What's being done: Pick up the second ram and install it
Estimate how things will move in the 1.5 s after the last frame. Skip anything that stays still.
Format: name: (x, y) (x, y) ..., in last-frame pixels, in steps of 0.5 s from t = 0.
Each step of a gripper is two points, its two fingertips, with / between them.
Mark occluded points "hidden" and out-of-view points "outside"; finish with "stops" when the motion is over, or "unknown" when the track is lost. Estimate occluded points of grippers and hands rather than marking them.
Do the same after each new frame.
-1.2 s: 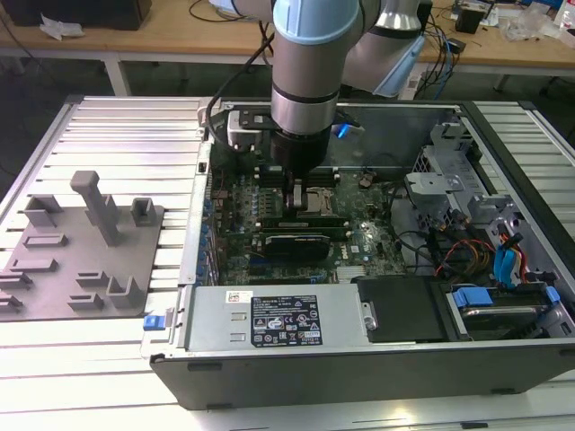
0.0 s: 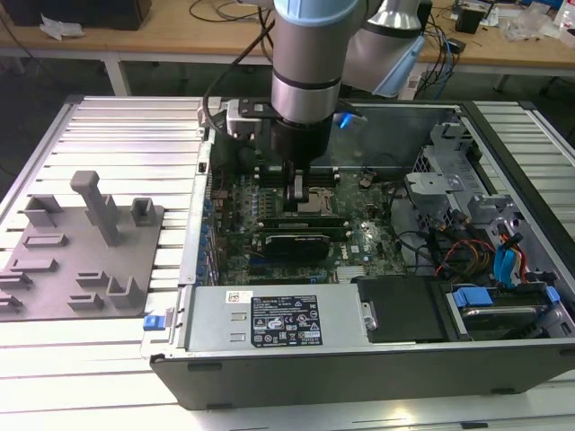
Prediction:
gripper: (287, 214)/(287, 214) (288, 210)/(288, 210) (302, 210)/(302, 210) (312, 209)/(312, 209)

